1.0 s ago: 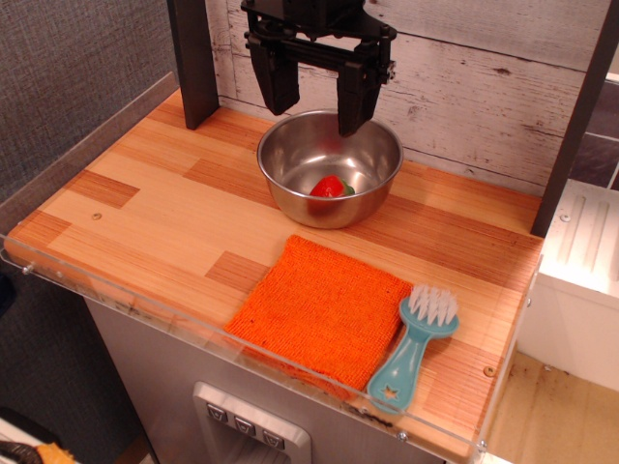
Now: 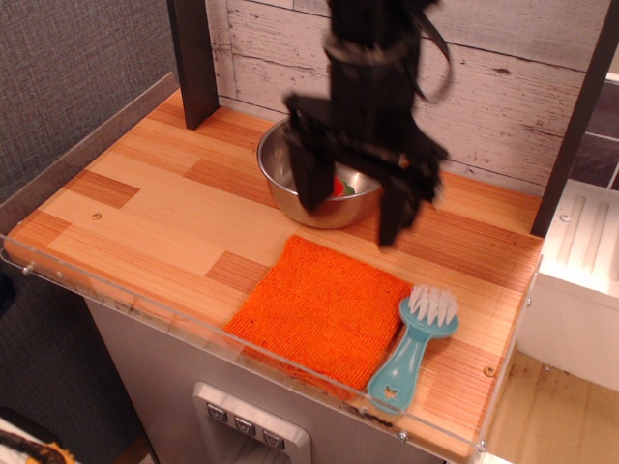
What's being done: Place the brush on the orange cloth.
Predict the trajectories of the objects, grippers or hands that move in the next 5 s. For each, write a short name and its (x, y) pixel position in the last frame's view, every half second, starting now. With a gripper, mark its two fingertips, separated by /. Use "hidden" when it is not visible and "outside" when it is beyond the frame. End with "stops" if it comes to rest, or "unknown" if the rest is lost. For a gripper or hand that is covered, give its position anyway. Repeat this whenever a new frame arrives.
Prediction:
teal brush with white bristles: (414, 348) (414, 348) (414, 348) (422, 345) (432, 346) (440, 344) (441, 343) (442, 343) (444, 342) (422, 285) (331, 218)
black robot gripper: (311, 207)/(388, 244) (351, 287)/(429, 330) (389, 345)/(470, 387) (397, 353)/(470, 391) (409, 352)/(446, 371) (412, 328)/(435, 337) (398, 310)/(459, 334) (394, 331)/(470, 367) (406, 342)/(468, 372) (399, 299)/(438, 316) (310, 226)/(346, 242)

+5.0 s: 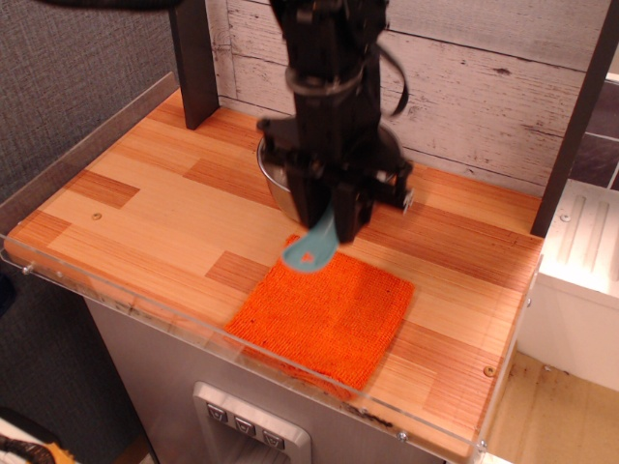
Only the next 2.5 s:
teal brush with white bristles: (331, 218) (315, 274) (312, 296) (312, 304) stops
black robot gripper: (310, 226)/(346, 242) (296, 284)/(331, 302) (286, 304)/(330, 326) (269, 297)/(334, 327) (249, 254)/(318, 283) (234, 191)/(299, 219)

